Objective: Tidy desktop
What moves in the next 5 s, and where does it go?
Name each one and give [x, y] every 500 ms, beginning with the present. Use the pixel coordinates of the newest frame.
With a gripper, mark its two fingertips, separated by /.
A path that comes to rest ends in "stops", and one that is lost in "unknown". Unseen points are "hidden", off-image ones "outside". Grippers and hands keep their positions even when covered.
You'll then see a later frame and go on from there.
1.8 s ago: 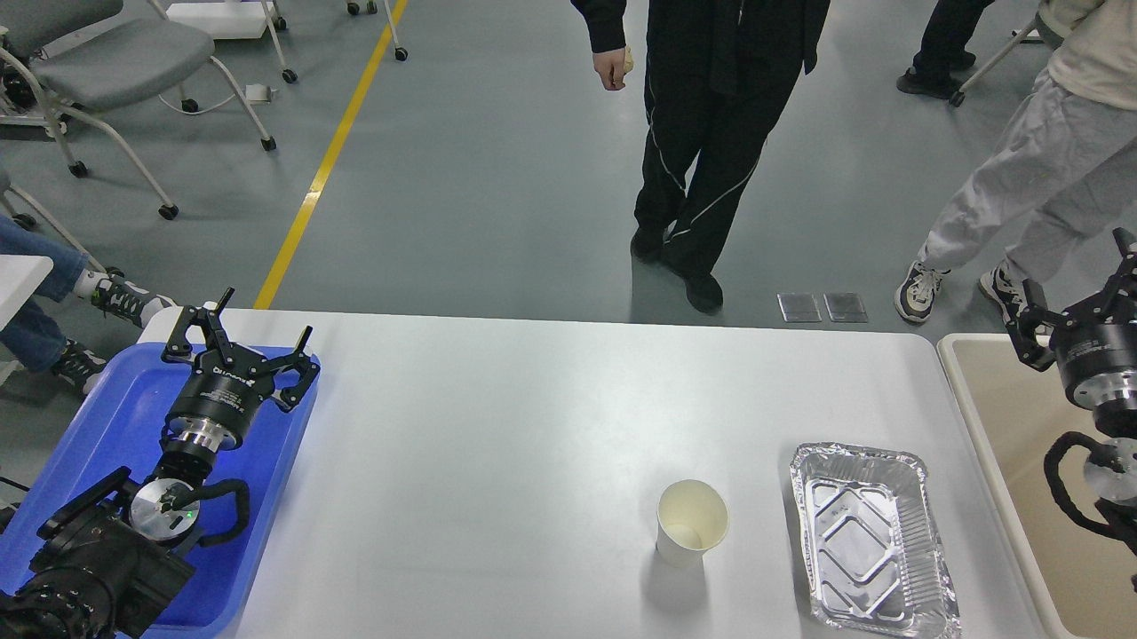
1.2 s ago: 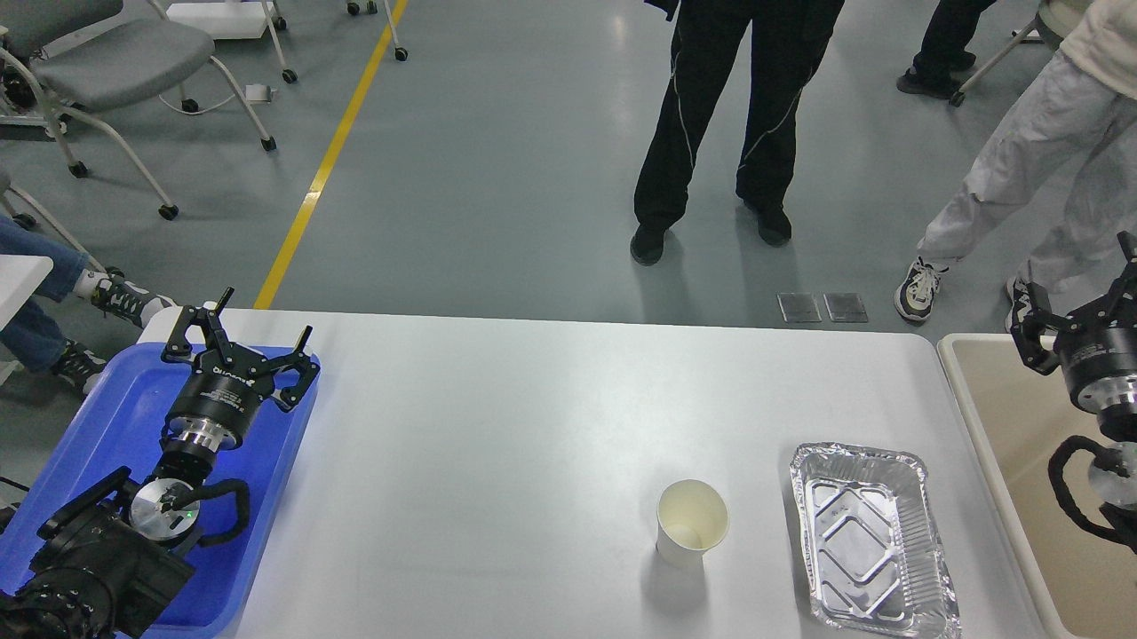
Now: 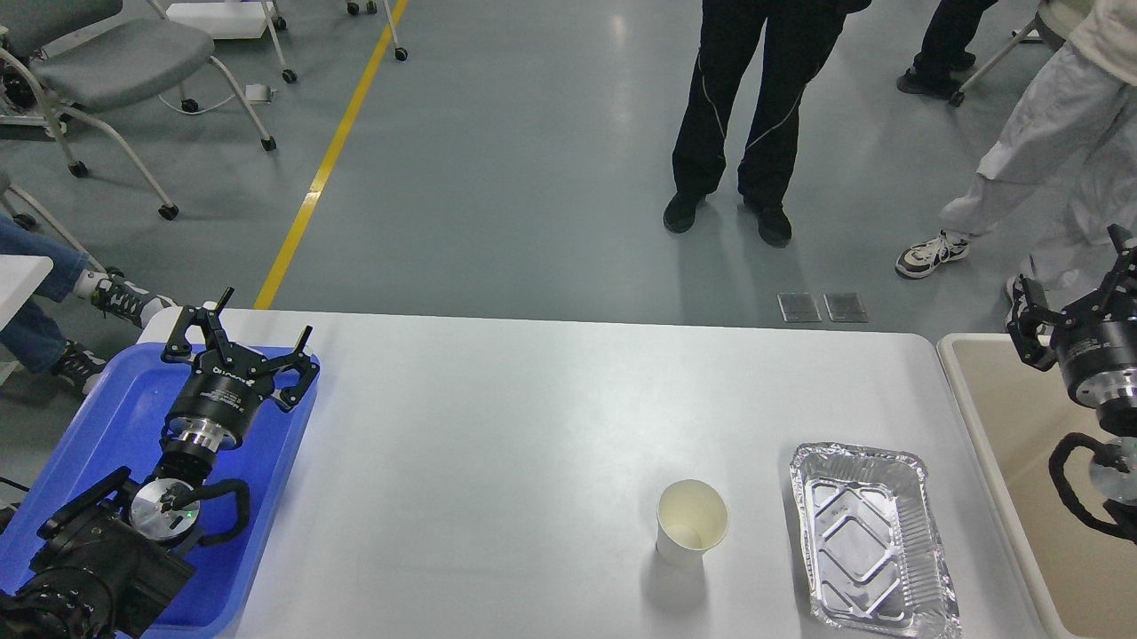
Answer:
white paper cup: [691, 520] [691, 520] [691, 520] [691, 520] [691, 520] [691, 520] [691, 520] [700, 518] [694, 498] [643, 405] [671, 279]
robot's right gripper: outside/[1053, 277] [1044, 189]/[1002, 252] [839, 214]/[869, 259] [744, 327]/[802, 335] [683, 414]/[742, 403] [675, 475]/[733, 460] [679, 507]/[734, 492] [713, 504]/[713, 504] [708, 491]/[708, 491] [642, 417]/[642, 417] [644, 270]/[644, 270]

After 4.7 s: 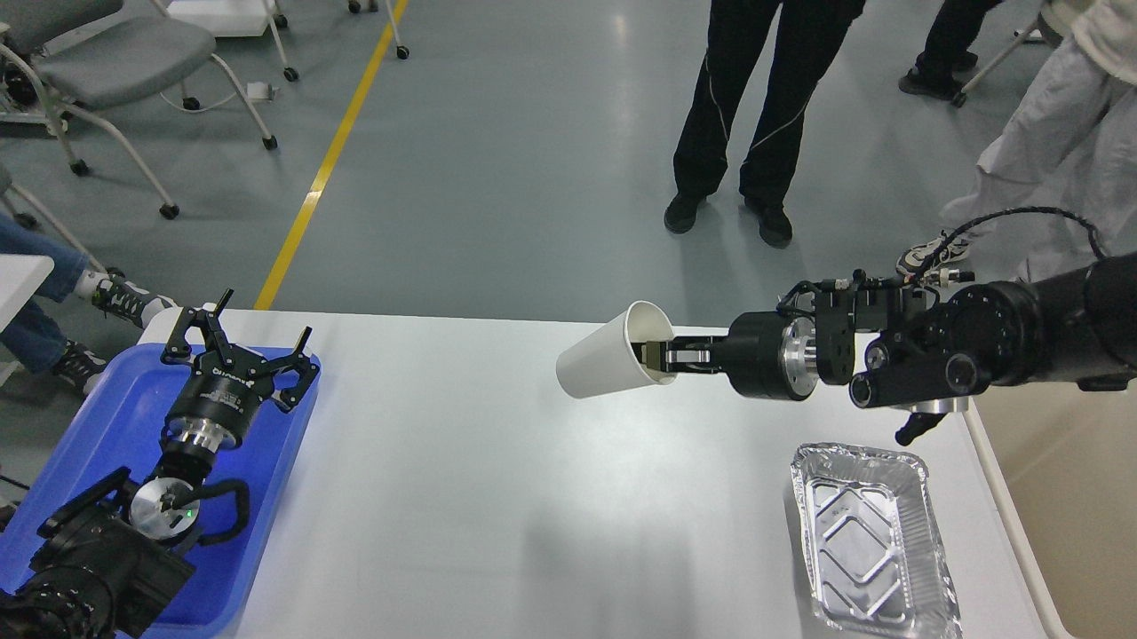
white paper cup: [616, 351] [708, 229] hidden hidden hidden hidden [1109, 483] [1093, 490] hidden hidden hidden
robot's right gripper: [624, 361]/[624, 361] [712, 210]/[712, 210] [988, 198]/[988, 198] outside outside outside outside [1135, 458]/outside [1124, 444]/outside [1125, 407]/outside outside/[1133, 365]

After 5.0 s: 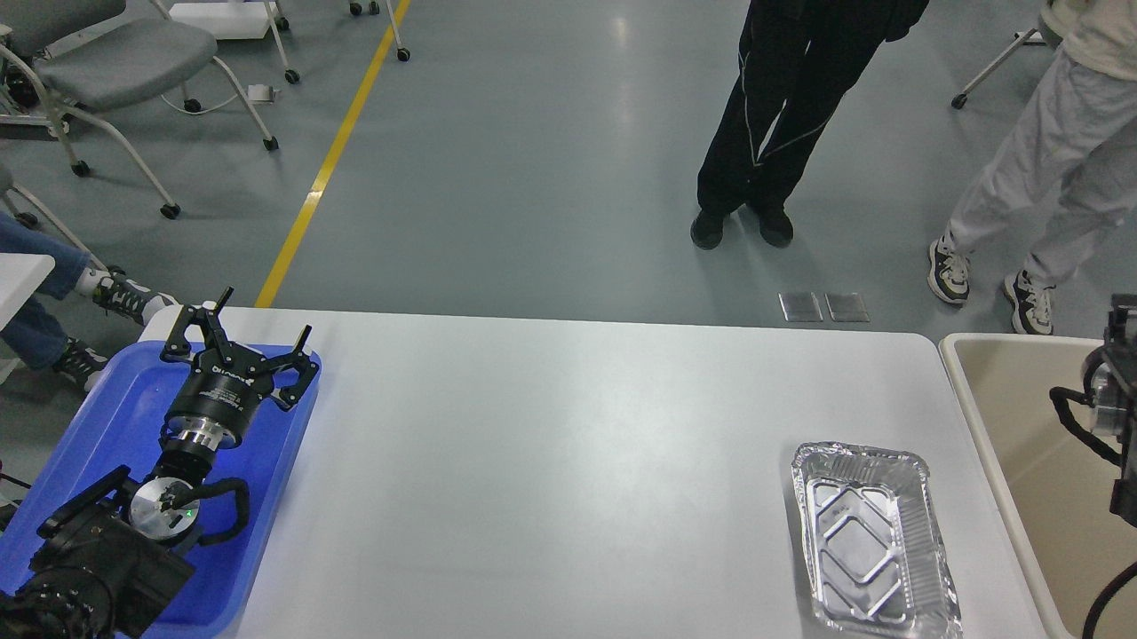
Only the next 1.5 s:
robot's right gripper: outside/[1132, 370] outside outside [1074, 195]/[995, 241]

